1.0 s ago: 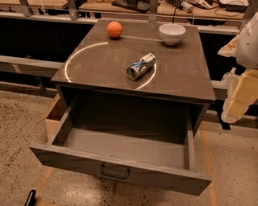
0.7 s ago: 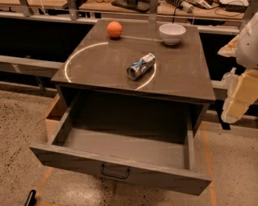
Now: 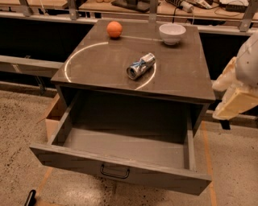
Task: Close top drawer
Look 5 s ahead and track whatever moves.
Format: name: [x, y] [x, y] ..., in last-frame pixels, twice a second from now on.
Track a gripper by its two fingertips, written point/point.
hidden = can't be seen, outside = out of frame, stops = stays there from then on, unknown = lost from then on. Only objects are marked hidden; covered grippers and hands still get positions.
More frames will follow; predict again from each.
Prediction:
robot gripper with yellow fingers: [213, 86]/[214, 116] [205, 122]/[206, 130] [194, 152]/[195, 157] [192, 156]/[193, 161] [187, 167]/[188, 172] [181, 177]/[182, 182] [176, 186]/[177, 191] [172, 191]/[173, 197] [169, 195]/[170, 200] [166, 191]/[167, 196] [165, 184]/[166, 189]

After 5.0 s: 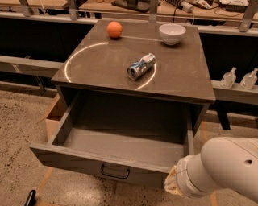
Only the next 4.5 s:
gray drawer with black handle: [123, 140] [124, 135] [125, 129] [127, 121] [127, 116] [128, 113] [129, 111] [129, 109] stops
robot gripper with yellow fingers: [165, 184]/[166, 189] [164, 174]/[165, 179] [163, 161]/[164, 166] [163, 147]/[164, 152] [164, 138]/[164, 143] [163, 133]/[164, 137] [162, 130]/[162, 134] [162, 127]/[163, 132] [163, 126]/[164, 130] [173, 134]/[174, 139]

